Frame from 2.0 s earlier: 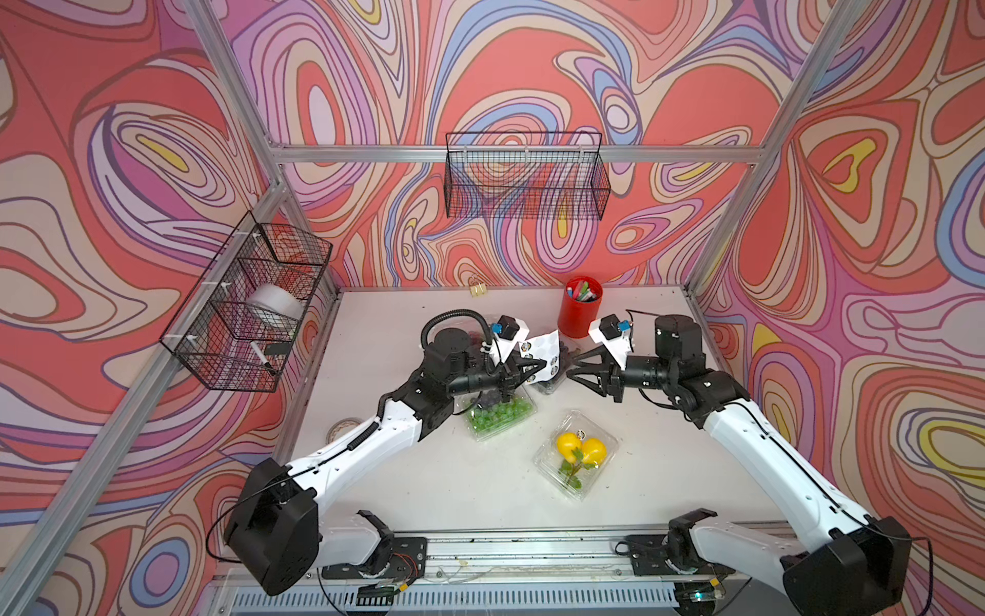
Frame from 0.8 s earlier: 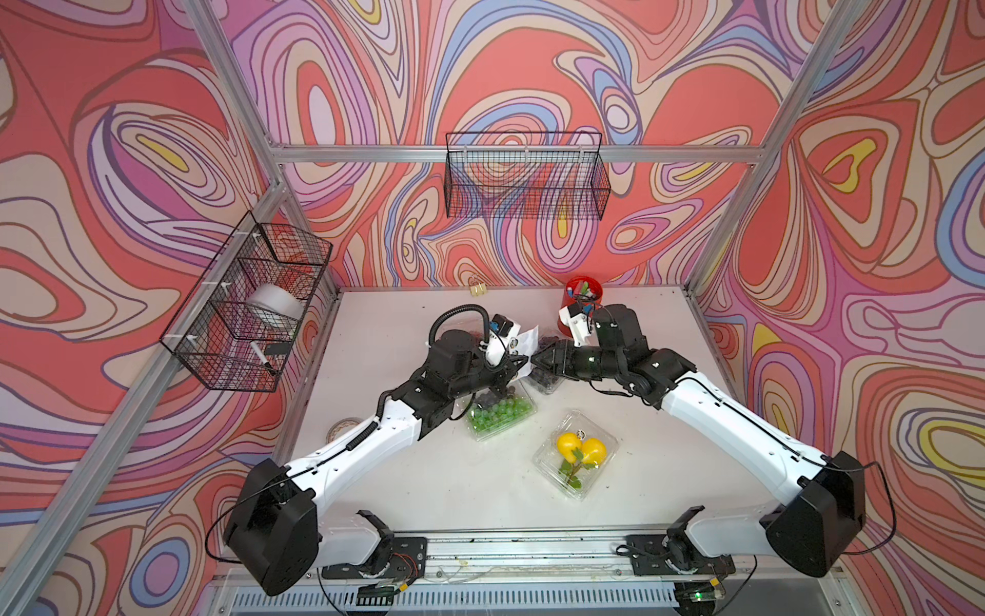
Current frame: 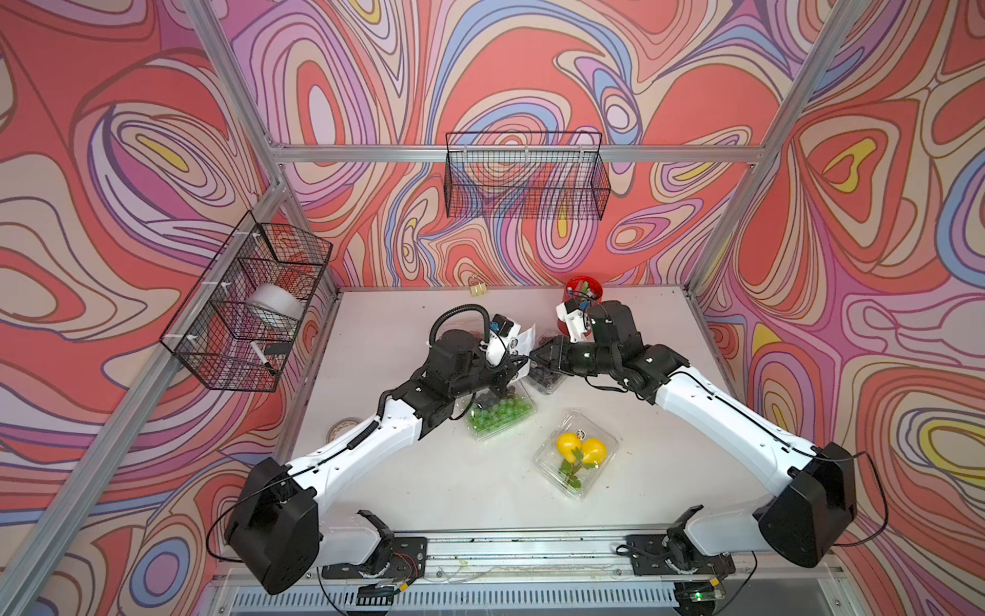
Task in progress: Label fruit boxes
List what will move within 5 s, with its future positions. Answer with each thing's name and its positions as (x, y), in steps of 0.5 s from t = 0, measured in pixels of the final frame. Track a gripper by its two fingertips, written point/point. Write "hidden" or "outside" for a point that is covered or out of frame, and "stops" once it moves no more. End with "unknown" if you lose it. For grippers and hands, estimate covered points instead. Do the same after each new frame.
white sticker sheet: (523, 353) (522, 353) (523, 353) (523, 353) (521, 353) (520, 353) (521, 353) (521, 352) (491, 343) (457, 346) (455, 350)
robot's left gripper: (527, 359)/(527, 359) (527, 359)/(527, 359) (527, 359)/(527, 359) (527, 359)/(527, 359) (527, 359)/(527, 359) (527, 359)/(527, 359) (527, 359)/(527, 359) (526, 358)/(526, 358) (498, 351)/(498, 351) (464, 352)/(464, 352) (461, 356)/(461, 356)
robot's right gripper: (530, 355)/(536, 356) (534, 355)/(534, 355) (542, 354)/(542, 354) (531, 350)/(537, 352) (529, 353)/(534, 354) (530, 352)/(532, 353) (535, 354)/(535, 354) (545, 350)/(545, 350) (535, 359)/(535, 359) (519, 384)/(519, 384) (518, 395)/(518, 395)

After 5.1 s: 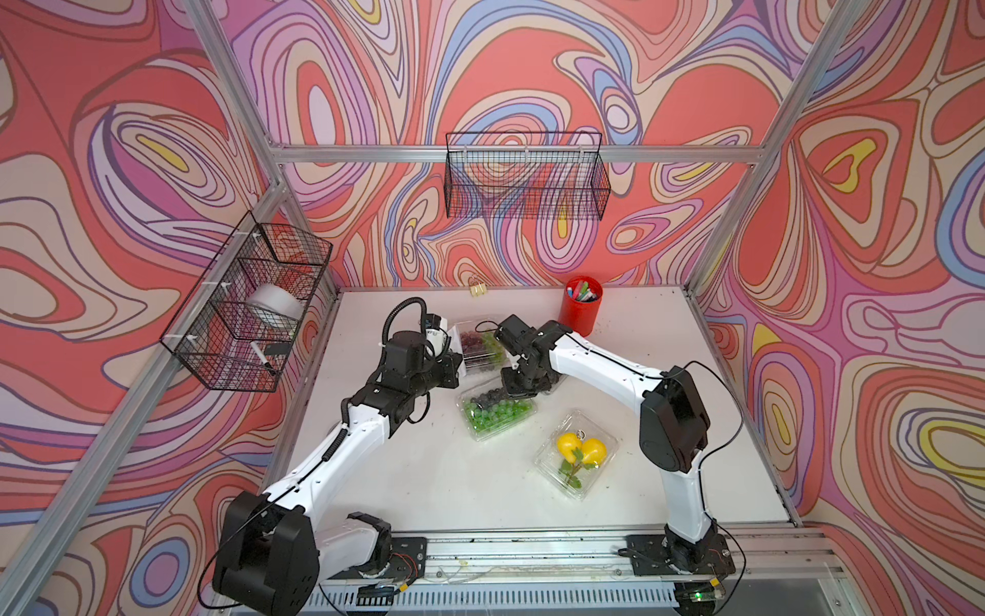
white sticker sheet: (454, 351) (453, 351) (460, 350) (490, 357) (504, 376) (510, 380) (511, 373) stops
robot's left gripper: (460, 356)/(460, 356) (459, 356)/(459, 356) (468, 356)/(468, 356) (500, 364)/(500, 364) (514, 386)/(514, 386) (516, 391)/(516, 391) (518, 389)/(519, 398) (518, 391)/(518, 391) stops
robot's right gripper: (516, 396)/(516, 396) (500, 403)/(505, 403) (512, 384)/(516, 384) (517, 377)/(526, 368) (526, 395)/(528, 376) (526, 395)/(525, 392) (526, 383)/(526, 383) (525, 381)/(525, 381) (529, 390)/(529, 384) stops

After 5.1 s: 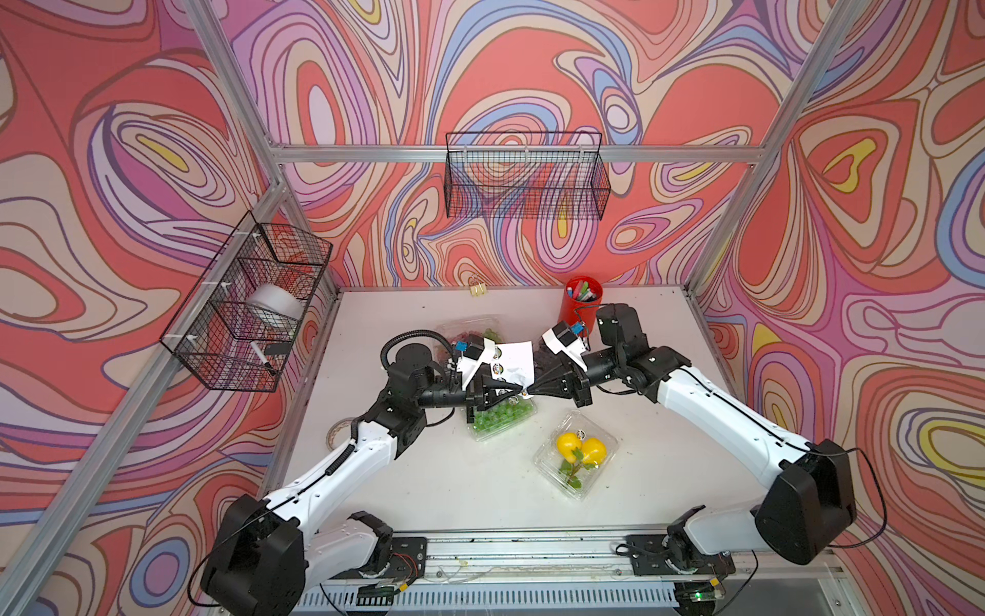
white sticker sheet: (512, 368) (504, 358) (495, 349) stops
robot's left gripper: (521, 389)/(521, 389) (521, 382)/(521, 382) (503, 369)/(503, 369) (500, 369)/(500, 369) (499, 368)/(499, 368) (501, 370)/(501, 370) (501, 370)/(501, 370) (505, 368)/(505, 368) stops
robot's right gripper: (528, 390)/(528, 390) (528, 387)/(527, 381) (531, 357)/(537, 352) (503, 369)/(511, 368) (501, 370)/(507, 369) (510, 366)/(514, 366) (511, 364)/(519, 363) (522, 373)/(532, 363) (515, 374)/(523, 361) (509, 374)/(518, 360) (508, 371)/(514, 362)

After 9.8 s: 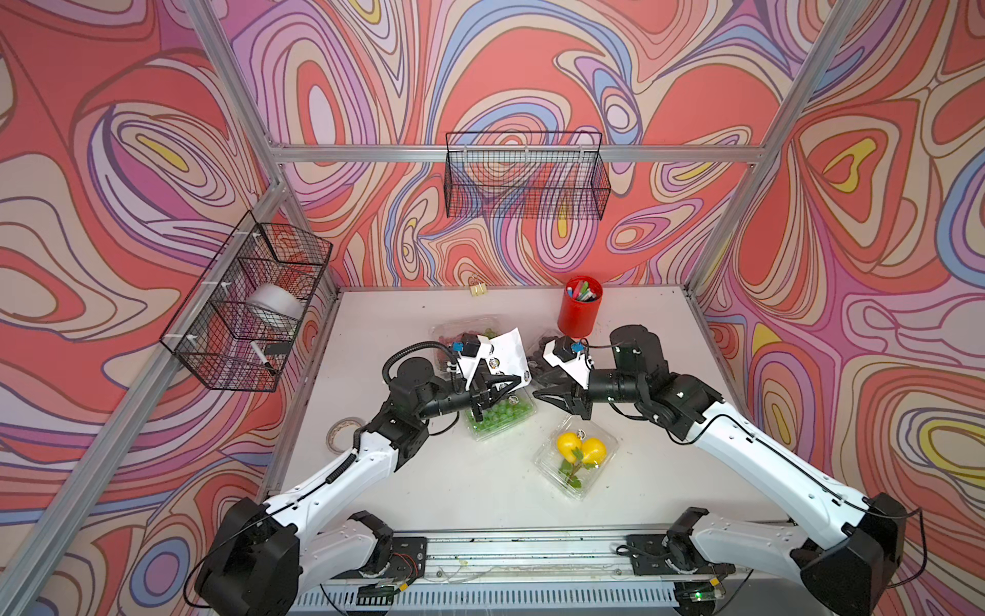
robot's right gripper: (534, 394)/(538, 380) (530, 387)/(533, 373) (536, 386)/(540, 372) (531, 386)/(534, 372) (524, 389)/(527, 376) (523, 385)/(524, 381) (525, 383)/(526, 381) (530, 379)/(532, 374) (530, 390)/(535, 372) (524, 386)/(530, 368) (535, 373)/(544, 357)

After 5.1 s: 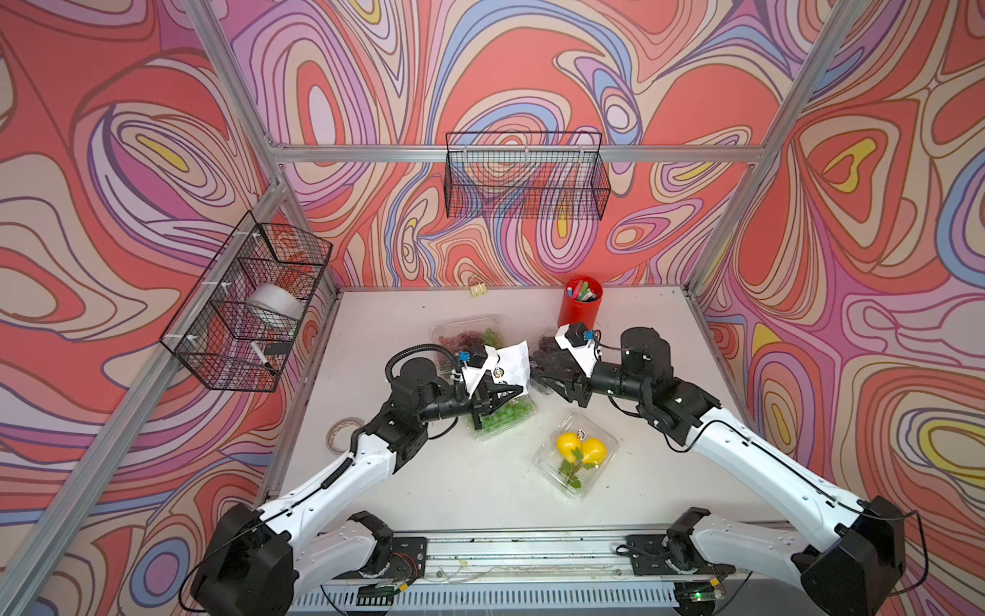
white sticker sheet: (508, 368) (511, 374) (517, 377) (524, 379) (525, 381) (526, 382) (526, 377) (527, 376) (530, 370) (530, 365) (531, 362)
robot's left gripper: (522, 389)/(522, 389) (524, 395)/(524, 395) (528, 397)/(528, 397) (526, 388)/(529, 398) (526, 392)/(526, 392) (527, 392)/(527, 392) (528, 388)/(528, 388) (528, 387)/(528, 387) (535, 382)/(535, 382) (542, 381)/(543, 382) (515, 369)/(524, 386)
robot's right gripper: (537, 374)/(545, 358) (526, 382)/(531, 363) (522, 381)/(522, 375) (530, 379)/(530, 379) (531, 384)/(532, 377) (542, 400)/(542, 394) (549, 406)/(549, 402) (550, 405)/(550, 405) (547, 399)/(547, 399) (541, 393)/(541, 393) (552, 390)/(552, 390)

